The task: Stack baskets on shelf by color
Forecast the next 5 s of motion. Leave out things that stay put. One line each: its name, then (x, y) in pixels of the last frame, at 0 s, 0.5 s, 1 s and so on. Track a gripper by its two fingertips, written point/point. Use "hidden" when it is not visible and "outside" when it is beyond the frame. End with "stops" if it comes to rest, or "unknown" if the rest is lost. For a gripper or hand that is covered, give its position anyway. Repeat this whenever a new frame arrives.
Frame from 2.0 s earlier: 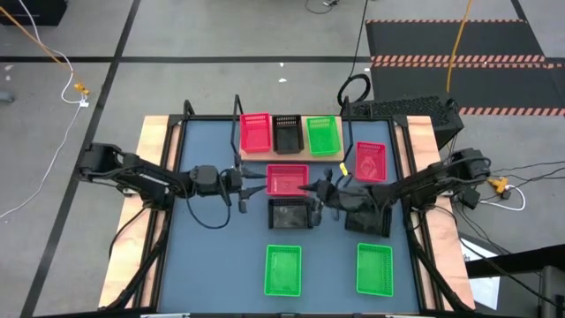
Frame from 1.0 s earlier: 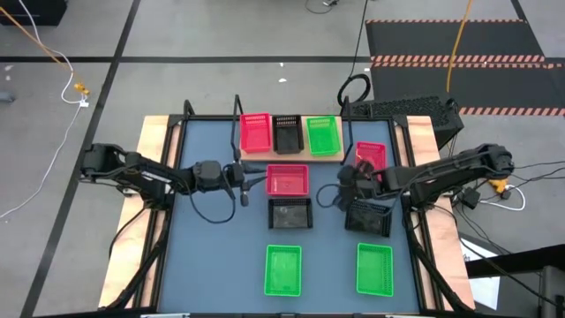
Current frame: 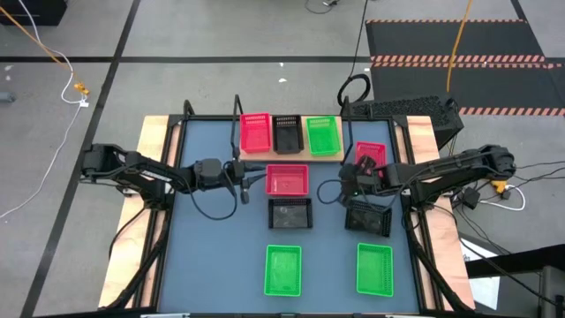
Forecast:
robot's left gripper: (266, 169)/(267, 174) (268, 181)/(268, 186) (279, 179)/(278, 184) (325, 176)/(324, 184) (371, 164)/(372, 181) (367, 168)/(367, 179) (368, 177)/(367, 187) (359, 174)/(359, 183) (359, 176)/(358, 185) (359, 178)/(358, 181) (360, 185)/(360, 185)
robot's right gripper: (338, 182)/(342, 176) (342, 182)/(346, 175) (326, 183)/(330, 176) (331, 172)/(334, 164) (355, 149)/(358, 140) (351, 152)/(353, 143) (346, 151)/(349, 142) (348, 158)/(350, 148) stops

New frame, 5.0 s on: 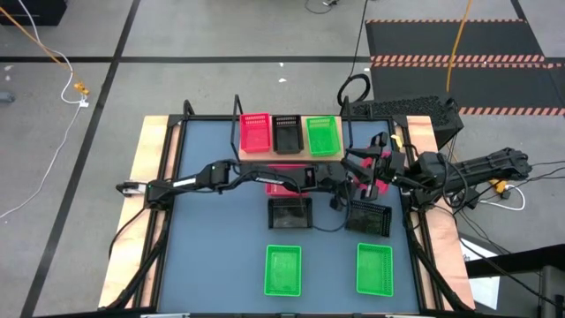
red plastic basket: (372, 171) (368, 162) (359, 158) (312, 139) (271, 125) (253, 123) (252, 126) (253, 128) (250, 133) stops
robot's left gripper: (360, 185)/(360, 185) (354, 176)/(354, 176) (341, 177)/(341, 177) (293, 162)/(293, 162) (259, 140)/(259, 141) (244, 138)/(244, 140) (243, 140)/(243, 142) (245, 142)/(245, 144) (239, 147)/(239, 149) (240, 143)/(240, 150) (245, 137)/(244, 147)
robot's right gripper: (346, 159)/(348, 149) (360, 164)/(361, 153) (366, 171)/(367, 160) (366, 172)/(367, 160) (366, 172)/(366, 161) stops

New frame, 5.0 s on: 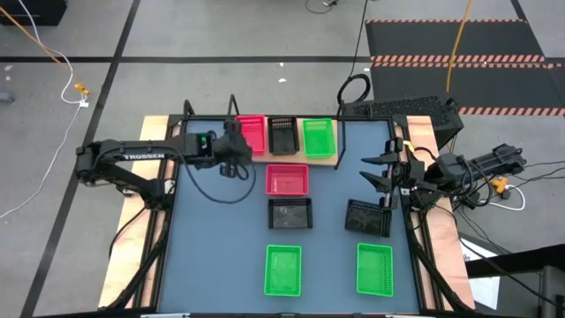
robot's left gripper: (245, 137)/(244, 147) (275, 176)/(272, 186) (273, 203)/(267, 209) (277, 211)/(272, 214) (298, 208)/(293, 213) (283, 225)/(277, 227) (264, 217)/(258, 219) (313, 231)/(308, 236) (276, 251)/(270, 254) (281, 240)/(277, 247) (286, 232)/(283, 239)

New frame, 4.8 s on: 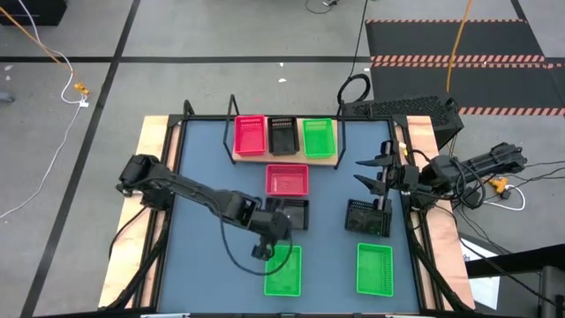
robot's left gripper: (286, 230)/(284, 237) (287, 233)/(283, 240) (292, 243)/(290, 250) (298, 242)/(297, 249) (291, 300)/(288, 308) (282, 298)/(282, 306) (281, 298)/(280, 306) (281, 237)/(283, 245) (269, 209)/(274, 214) (311, 213)/(316, 217) (307, 213)/(313, 216)
robot's right gripper: (358, 174)/(359, 163) (358, 174)/(360, 162) (360, 172)/(362, 161) (360, 154)/(365, 144) (359, 156)/(363, 145) (355, 160)/(359, 149) (366, 146)/(371, 137) (366, 156)/(371, 146) stops

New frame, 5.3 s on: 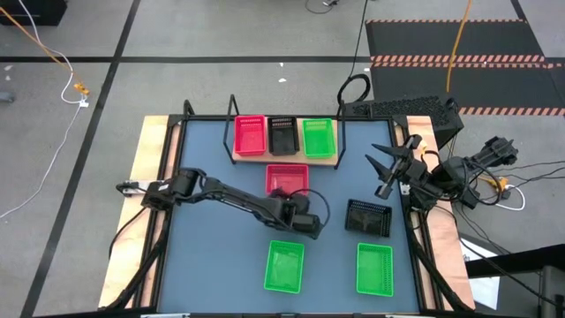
black plastic basket: (285, 210) (283, 209) (283, 211) (282, 213) (281, 215) (279, 212) (280, 203) (281, 180) (283, 142) (296, 122) (301, 108)
robot's left gripper: (301, 215)/(307, 218) (297, 218)/(303, 221) (298, 220)/(303, 223) (298, 220)/(303, 223) (298, 221)/(303, 225) (297, 222)/(301, 225) (301, 222)/(301, 222) (291, 185)/(291, 185) (298, 165)/(298, 165) (310, 156)/(311, 156) (312, 119)/(312, 120)

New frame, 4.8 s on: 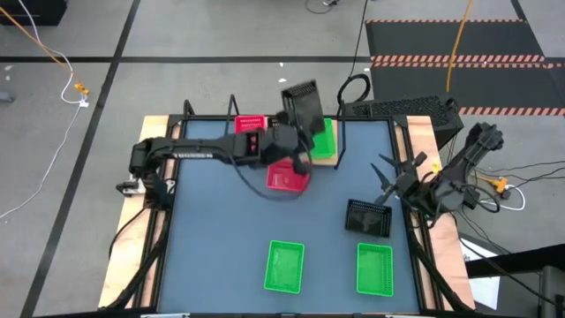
black plastic basket: (304, 110) (297, 106) (290, 102) (279, 111) (282, 121) (282, 127) (283, 135) stops
robot's left gripper: (314, 132)/(314, 133) (315, 109)/(316, 109) (296, 124)/(296, 124) (287, 128)/(287, 128) (288, 135)/(288, 136) (286, 145)/(286, 146) (288, 143)/(288, 147) (289, 143)/(290, 151) (287, 147)/(288, 154) (288, 205)/(287, 213) (299, 273)/(296, 282)
robot's right gripper: (371, 163)/(378, 156) (377, 149)/(384, 142) (372, 150)/(379, 141) (371, 154)/(378, 145) (372, 154)/(379, 144) (372, 154)/(379, 144) (372, 154)/(378, 144) (372, 154)/(378, 144) (370, 155)/(377, 145) (373, 152)/(380, 143) (366, 176)/(370, 166)

